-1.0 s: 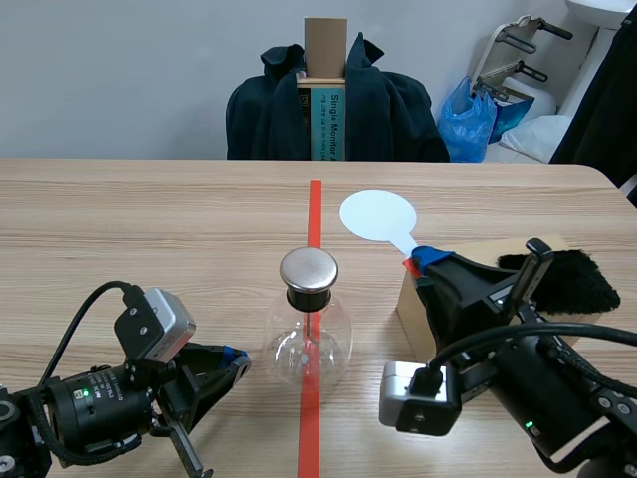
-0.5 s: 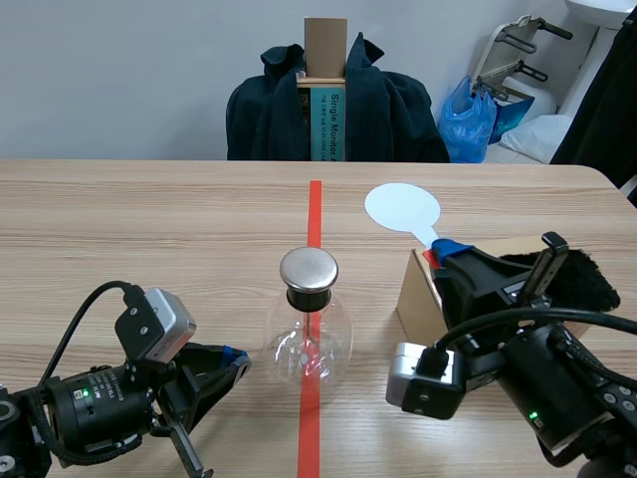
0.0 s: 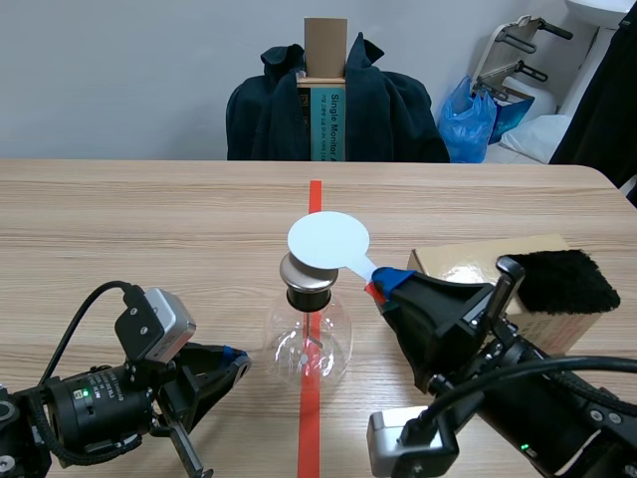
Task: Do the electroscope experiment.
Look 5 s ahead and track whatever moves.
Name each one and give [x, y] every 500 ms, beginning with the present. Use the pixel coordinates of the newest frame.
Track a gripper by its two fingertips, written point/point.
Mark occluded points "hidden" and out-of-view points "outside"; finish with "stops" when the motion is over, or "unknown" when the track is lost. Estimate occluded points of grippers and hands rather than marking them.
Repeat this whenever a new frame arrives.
round metal paddle with red-taped handle: [337, 250] [359, 239] [380, 228] [400, 220] [366, 236] [339, 248] [340, 247] [375, 245] [432, 242] [479, 245] [484, 275]
robot's left gripper: [242, 358]/[242, 358] [242, 358]/[242, 358] [242, 358]/[242, 358] [242, 358]/[242, 358] [242, 358]/[242, 358] [242, 358]/[242, 358] [242, 358]/[242, 358] [244, 358]/[244, 358] [245, 358]/[245, 358] [242, 360]/[242, 360] [183, 300]/[228, 389]
robot's right gripper: [376, 287]/[377, 286] [361, 302]/[361, 300] [392, 276]/[393, 275] [434, 255]/[434, 254] [403, 270]/[403, 268] [361, 301]/[361, 300] [365, 298]/[365, 296] [415, 263]/[415, 262] [461, 225]/[461, 224] [512, 296]/[512, 294] [516, 327]/[517, 326]

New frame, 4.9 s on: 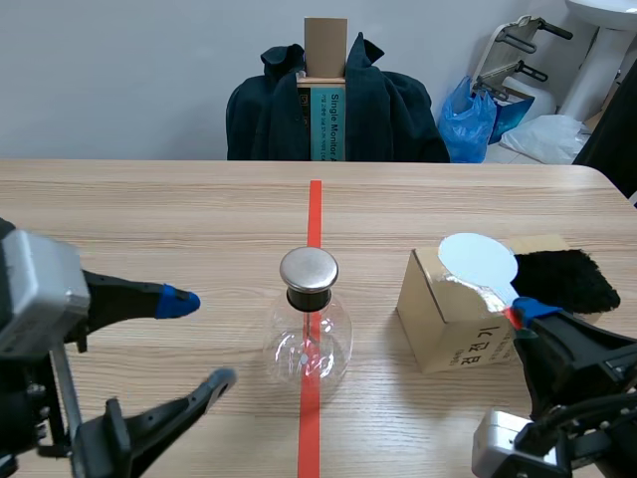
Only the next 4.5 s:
round metal paddle with red-taped handle: [485, 271] [480, 293] stops
robot's left gripper: [193, 308]/[222, 360] [152, 277]/[219, 404] stops
robot's right gripper: [518, 313]/[519, 311] [506, 332]/[507, 331] [497, 347]/[515, 306] [516, 365]/[549, 308] [603, 329]/outside [533, 180]/[600, 128] [469, 197]/[536, 145] [456, 250]/[516, 184] [449, 255]/[514, 192] [449, 255]/[514, 192]

